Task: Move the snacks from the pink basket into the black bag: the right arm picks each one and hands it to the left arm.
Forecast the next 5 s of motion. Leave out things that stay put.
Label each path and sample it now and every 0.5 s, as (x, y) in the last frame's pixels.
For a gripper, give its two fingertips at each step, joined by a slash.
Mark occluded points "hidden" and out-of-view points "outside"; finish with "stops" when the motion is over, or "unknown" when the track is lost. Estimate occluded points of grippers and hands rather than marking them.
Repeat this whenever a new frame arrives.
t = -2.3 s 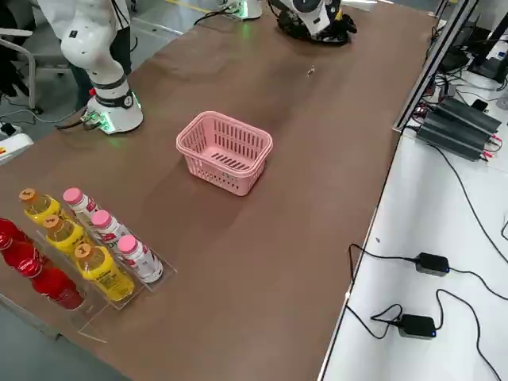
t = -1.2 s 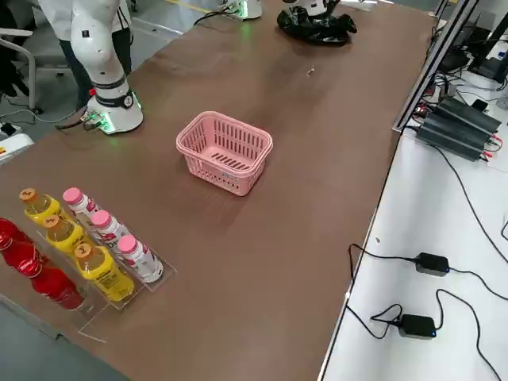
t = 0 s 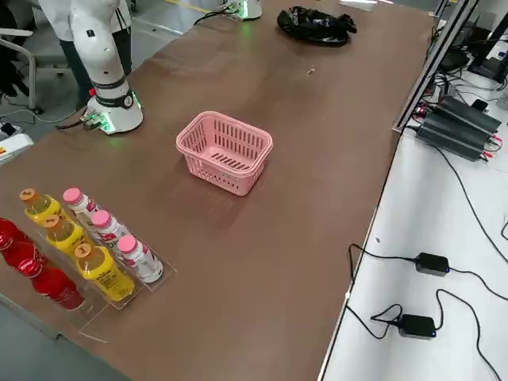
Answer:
yellow and white snack pack: hidden hidden hidden hidden (348, 1) hidden hidden hidden hidden (324, 7) (322, 12)
robot's left gripper: outside outside outside outside outside outside outside outside outside outside (330, 6)/(327, 1)
robot's right gripper: outside outside outside outside outside outside (337, 7)/outside (326, 28)/(328, 5) (306, 53)/(307, 35) (281, 96)/(286, 79) (263, 116)/(268, 98)

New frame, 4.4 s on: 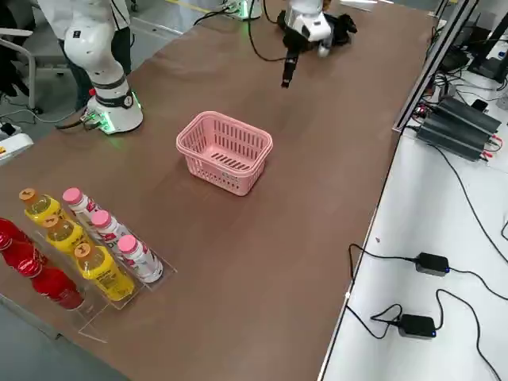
yellow and white snack pack: (324, 6) (322, 11) (321, 16) (319, 21) stops
robot's left gripper: outside (329, 6)/(326, 2) (337, 8)/outside outside outside outside outside outside outside outside outside
robot's right gripper: (285, 85)/(289, 69) (265, 115)/(271, 97) (250, 124)/(256, 106) (234, 128)/(242, 110) (228, 141)/(237, 122) (227, 146)/(236, 128) (229, 157)/(238, 141) (231, 163)/(239, 148) (230, 165)/(238, 150) (231, 169)/(238, 154) (229, 178)/(234, 162)

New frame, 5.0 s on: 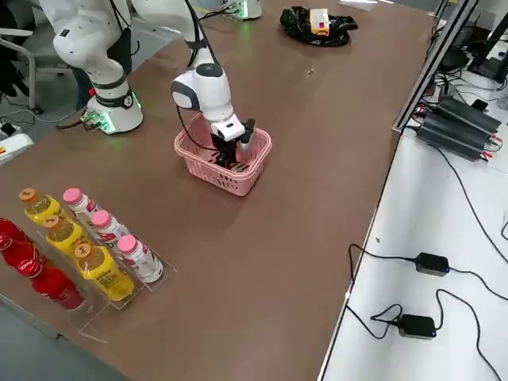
teal snack packet: hidden hidden hidden hidden hidden hidden (234, 167) (234, 162) (236, 153) (242, 137) (248, 122)
robot's right gripper: (229, 178)/(234, 162) (230, 181)/(235, 166) (232, 181)/(236, 166) (233, 182)/(236, 168) (234, 181)/(237, 170) (235, 180)/(237, 171) (235, 178)/(237, 172) (235, 170)/(237, 163) (234, 159)/(236, 152) (237, 147)/(239, 138) (243, 131)/(245, 123)

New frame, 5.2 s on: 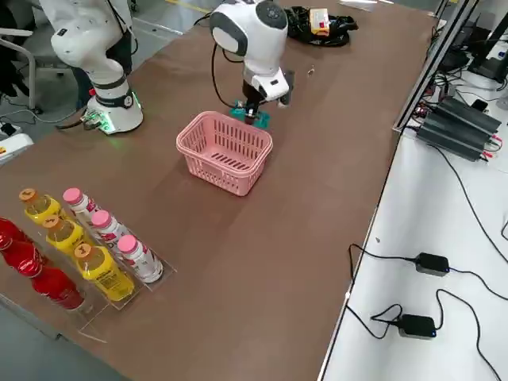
teal snack packet: (250, 116) (278, 61) (301, 20) (314, 4) hidden hidden hidden hidden hidden hidden hidden
robot's right gripper: (249, 123)/(251, 114) (282, 62)/(281, 55) (302, 31)/(299, 25) (319, 8)/(316, 2) outside outside outside outside outside outside outside

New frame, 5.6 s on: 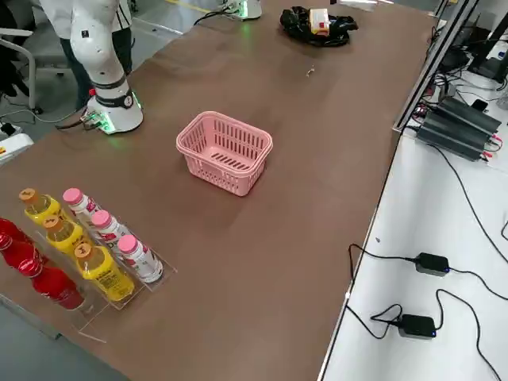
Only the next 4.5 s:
robot's left gripper: outside outside outside outside outside/(323, 0) outside outside outside outside outside
robot's right gripper: (333, 1)/outside (323, 16)/outside (285, 56)/(289, 37) (266, 89)/(276, 72) (242, 95)/(256, 77) (242, 69)/(258, 52) (243, 61)/(260, 44) (247, 50)/(264, 34) (243, 49)/(260, 33) (239, 49)/(256, 32)

